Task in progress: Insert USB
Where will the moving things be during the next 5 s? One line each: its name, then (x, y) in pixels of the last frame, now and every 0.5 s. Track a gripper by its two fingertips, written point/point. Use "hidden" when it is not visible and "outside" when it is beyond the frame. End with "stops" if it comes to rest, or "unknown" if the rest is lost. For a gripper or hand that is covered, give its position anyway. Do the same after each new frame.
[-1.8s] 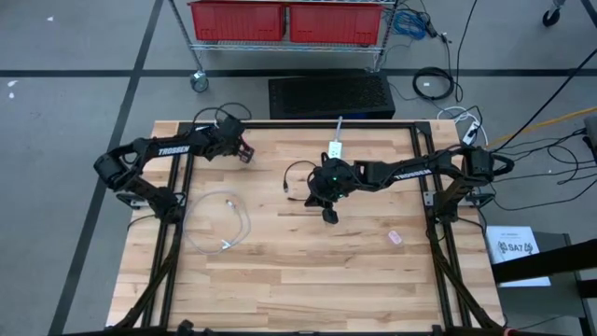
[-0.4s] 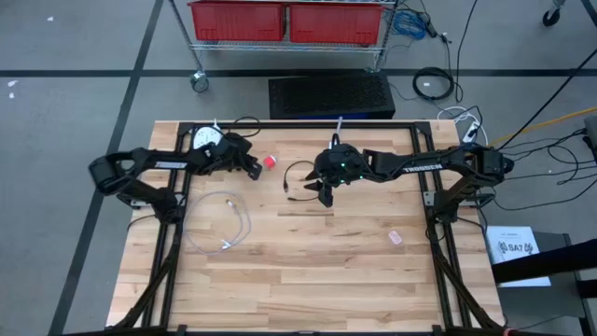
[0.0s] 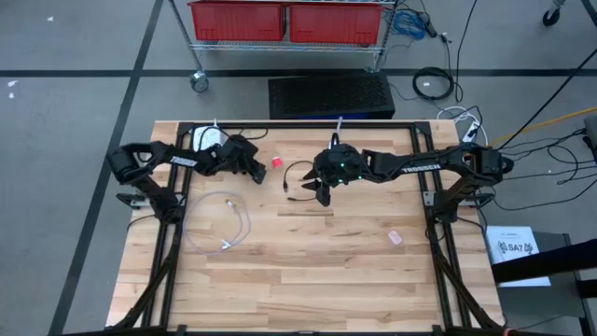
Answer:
red and white USB charger: (277, 162) (277, 162) (277, 162) (275, 160) (274, 159) (275, 159) (273, 160) (268, 160) hidden (266, 167) (261, 163)
robot's left gripper: (266, 167)/(266, 167) (273, 168)/(273, 168) (256, 158)/(256, 158) (253, 162)/(254, 163) stops
robot's right gripper: (302, 185)/(304, 178) (295, 178)/(299, 170) (278, 170)/(288, 158) (274, 167)/(285, 157) (274, 164)/(287, 156) (270, 161)/(283, 153) (272, 160)/(286, 153) (268, 165)/(280, 158) (269, 161)/(270, 160) (261, 168)/(269, 157) (260, 167)/(269, 156)

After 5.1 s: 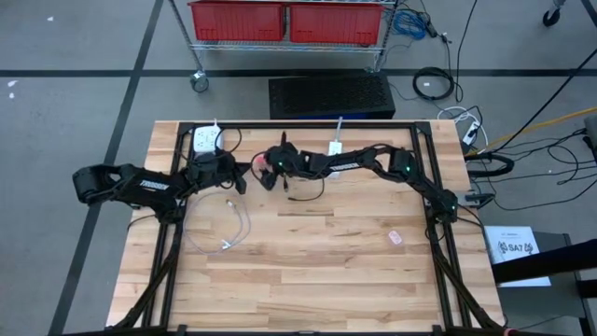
red and white USB charger: (260, 161) (249, 168) (260, 174) (272, 181) (275, 183) (276, 184) (277, 184) (276, 184) (273, 183) stops
robot's left gripper: (253, 164)/(253, 164) (245, 162)/(245, 162) (251, 163)/(251, 163) (267, 182)/(267, 182) (262, 181)/(262, 181) stops
robot's right gripper: (260, 171)/(268, 161) (256, 191)/(261, 182) (273, 180)/(278, 171) (285, 191)/(289, 184) (282, 186)/(286, 180) (275, 184)/(285, 171) (275, 188)/(286, 174) (276, 187)/(283, 178) (271, 192)/(278, 181) stops

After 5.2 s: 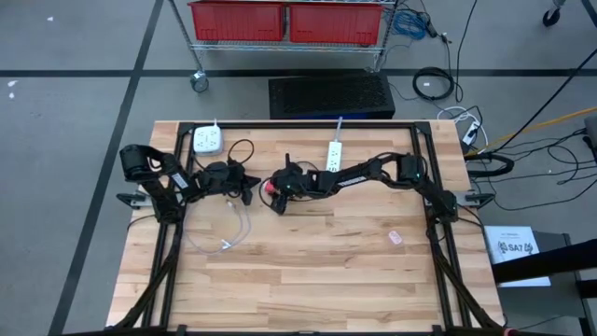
red and white USB charger: (270, 188) (284, 174) hidden (332, 163) (337, 162) hidden hidden (298, 176) (293, 179) (293, 181) (298, 182)
robot's left gripper: (262, 180)/(262, 180) (262, 180)/(262, 180) (263, 181)/(263, 181) (263, 182)/(263, 182) (263, 182)/(263, 182) (274, 187)/(274, 187) (289, 178)/(289, 180) (295, 172)/(298, 185) (295, 171)/(299, 184) (295, 173)/(297, 181) (299, 178)/(302, 187)
robot's right gripper: (268, 192)/(273, 183) (285, 178)/(288, 172) (331, 168)/(337, 166) (332, 167)/(338, 168) (337, 165)/(343, 166) (319, 182)/(324, 180) (301, 182)/(304, 178) (299, 181)/(303, 177) (296, 182)/(299, 179) (295, 184)/(298, 181) (303, 179)/(306, 166)

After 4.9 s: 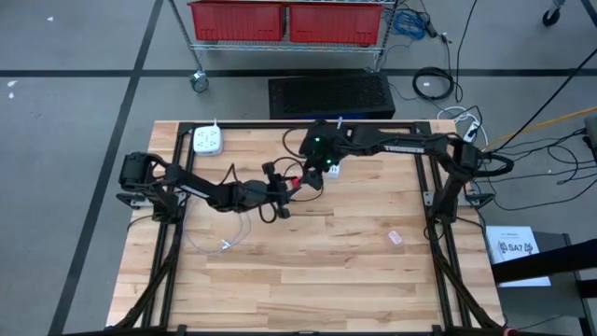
red and white USB charger: (297, 183) (304, 181) (304, 174) (303, 176) (307, 178) (307, 177) (305, 177) (306, 174) (305, 172) (305, 171) (309, 169)
robot's left gripper: (298, 177)/(300, 186) (306, 176)/(308, 185) (306, 170)/(305, 179) (305, 174)/(303, 183) (309, 175)/(307, 184) (309, 176)/(307, 184) (308, 174)/(305, 183) (307, 172)/(305, 180) stops
robot's right gripper: (299, 182)/(303, 171) (318, 177)/(321, 165) (317, 180)/(318, 172) (312, 180)/(313, 169) (304, 186)/(306, 173) (305, 182)/(306, 175) (313, 183)/(315, 168) (306, 182)/(308, 167) (306, 174)/(307, 168) stops

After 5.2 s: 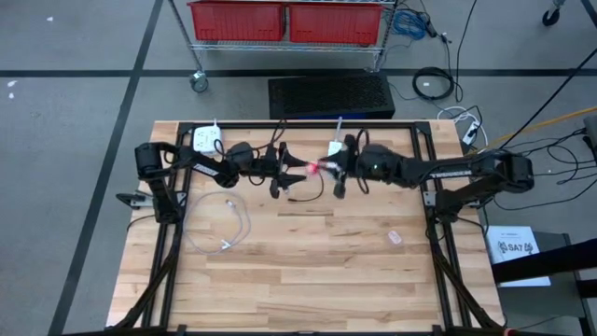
red and white USB charger: (312, 168) (309, 153) (297, 143) (297, 143) (297, 143) (297, 144) (300, 148) (303, 153) (305, 155) hidden hidden
robot's left gripper: (308, 167)/(306, 179) (307, 165)/(305, 177) (296, 157)/(298, 164) (287, 131)/(288, 131) (285, 141)/(285, 141) (288, 134)/(288, 135) (286, 149)/(286, 149) (294, 148)/(294, 148) (303, 162)/(303, 162) (291, 147)/(291, 147) (282, 146)/(282, 146)
robot's right gripper: (317, 164)/(319, 159) (328, 153)/(328, 153) (329, 158)/(330, 157) (328, 157)/(328, 156) (327, 158)/(328, 157) (326, 162)/(327, 161) (326, 162)/(327, 161) (326, 162)/(327, 161) (324, 168)/(326, 165) (308, 164)/(317, 158) (298, 158)/(310, 150)

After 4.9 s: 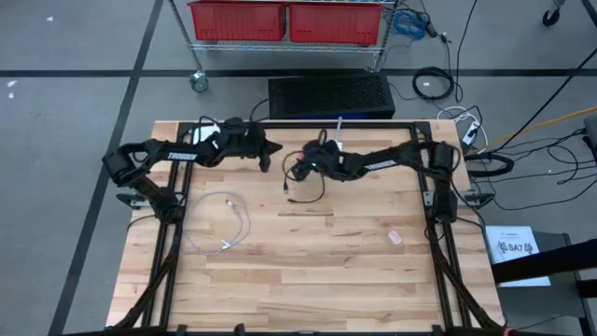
red and white USB charger: hidden hidden (306, 161) (303, 168) (301, 169) (298, 173) (298, 175) (299, 167) (305, 164) (310, 160) (311, 159)
robot's left gripper: (282, 146)/(282, 146) (282, 146)/(282, 146) (284, 153)/(284, 153) (293, 162)/(292, 170) (296, 164)/(295, 178) (297, 171)/(296, 180) (297, 172)/(297, 180) (298, 164)/(298, 172) (303, 157)/(302, 164) (309, 157)/(307, 164) (311, 157)/(308, 164)
robot's right gripper: (298, 158)/(309, 151) (302, 157)/(309, 152) (303, 164)/(306, 159) (300, 172)/(302, 167) (298, 173)/(299, 168) (298, 177)/(299, 171) (299, 172)/(303, 158) (325, 166)/(330, 155) (323, 171)/(325, 164) (313, 169)/(318, 153) (312, 162)/(318, 147)

